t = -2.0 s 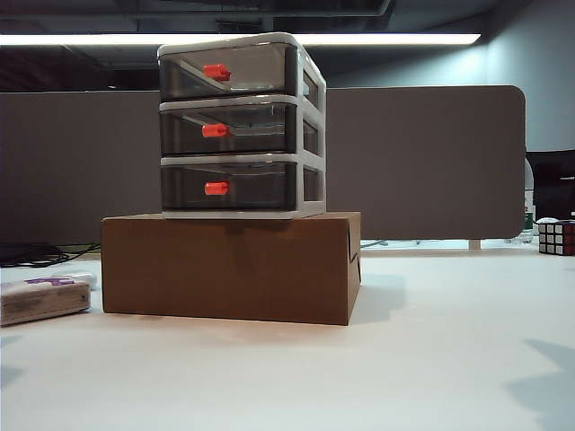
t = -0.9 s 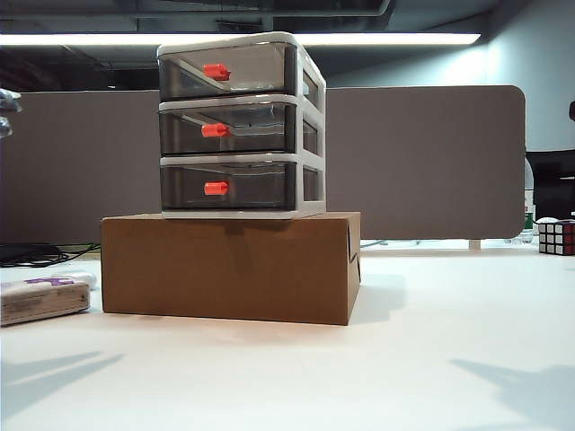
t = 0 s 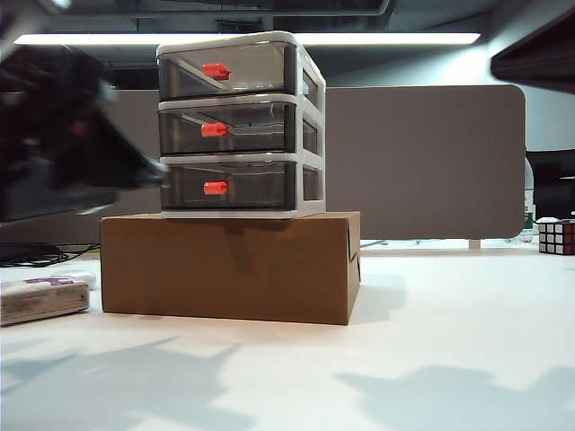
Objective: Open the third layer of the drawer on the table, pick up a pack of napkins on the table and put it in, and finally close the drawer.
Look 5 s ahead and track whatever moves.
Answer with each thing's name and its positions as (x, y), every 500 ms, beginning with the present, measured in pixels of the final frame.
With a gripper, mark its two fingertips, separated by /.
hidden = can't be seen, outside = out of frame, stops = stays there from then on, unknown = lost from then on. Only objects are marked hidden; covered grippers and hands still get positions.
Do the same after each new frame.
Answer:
robot's left gripper: (124, 192)/(171, 178) (171, 183)/(219, 181) (192, 192)/(240, 194) (204, 187)/(247, 187) (214, 190)/(233, 190) (213, 192)/(231, 191) (217, 197)/(230, 197) (217, 196)/(222, 196) (215, 191)/(220, 191) (213, 190)/(218, 190) (217, 185)/(222, 185)
robot's right gripper: (495, 73)/(495, 73) (390, 110)/(390, 110) (350, 116)/(350, 116) (350, 116)/(350, 116) (350, 116)/(350, 116) (342, 113)/(342, 113) (287, 100)/(287, 100) (270, 102)/(270, 102) (268, 81)/(268, 81) (252, 66)/(252, 66) (262, 79)/(262, 79)

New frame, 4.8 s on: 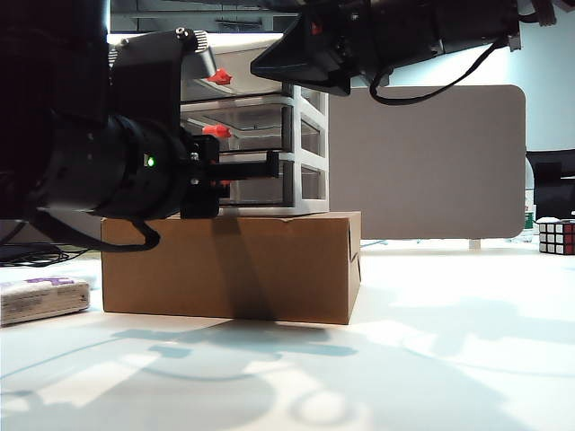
translucent third drawer with red handle: (238, 184) (227, 185) (211, 185) (204, 185) stops
robot's left gripper: (213, 187)/(218, 187) (203, 194)/(208, 194) (173, 207)/(179, 208) (86, 165)/(169, 165) outside outside outside outside outside/(16, 240) (5, 257)/(39, 275) (33, 284)/(62, 293)
robot's right gripper: (256, 74)/(256, 74) (262, 81)/(262, 81) (263, 84)/(263, 84) (264, 89)/(264, 89) (259, 98)/(259, 98) (257, 102)/(257, 102) (257, 104)/(257, 104) (256, 104)/(256, 104) (257, 110)/(257, 110) (258, 113)/(258, 113) (259, 121)/(259, 121)

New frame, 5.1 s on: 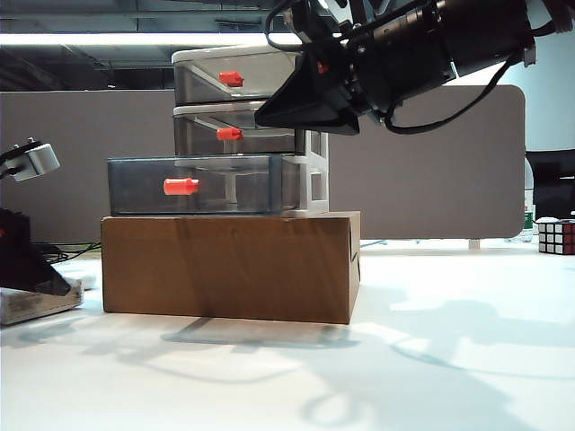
translucent third drawer with red handle: (204, 185) (204, 185) (204, 185) (204, 185) (204, 185) (204, 185) (204, 185) (204, 185) (204, 185) (207, 185) (227, 185)
white and purple napkin pack: (38, 299) (38, 299) (41, 300) (37, 291) (105, 150) (189, 113) (216, 145) (222, 189) (222, 189) (224, 188) (235, 189)
robot's left gripper: (34, 284)/(63, 293) (21, 292)/(51, 305) (27, 305)/(52, 318) (42, 304)/(55, 311) (72, 128)/(84, 133) (225, 134)/(233, 137) (225, 142)/(241, 151) (129, 87)/(129, 87) (153, 173)/(154, 171) (170, 179)/(172, 178) (188, 181)/(190, 180)
robot's right gripper: (259, 122)/(259, 122) (260, 123)/(260, 123) (260, 123)/(260, 123) (260, 126)/(260, 126) (259, 112)/(259, 112) (273, 60)/(273, 60) (274, 58)/(274, 58) (269, 48)/(269, 48) outside (254, 34)/(254, 34) (270, 58)/(270, 58)

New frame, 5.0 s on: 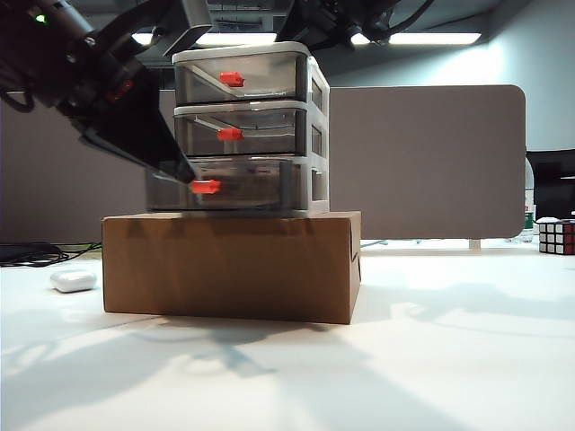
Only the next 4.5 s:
translucent third drawer with red handle: (228, 185) (246, 186) stops
white and purple napkin pack: (235, 189) (249, 189) stops
robot's left gripper: (190, 179)/(191, 179) (209, 180)/(211, 181) (190, 126)/(192, 126) (28, 17)/(31, 16) outside outside outside outside outside outside
robot's right gripper: (270, 58)/(270, 58) (276, 62)/(276, 62) (299, 22)/(299, 22) outside (515, 59)/(515, 59) (535, 137)/(535, 137) (536, 157)/(536, 157) outside outside outside

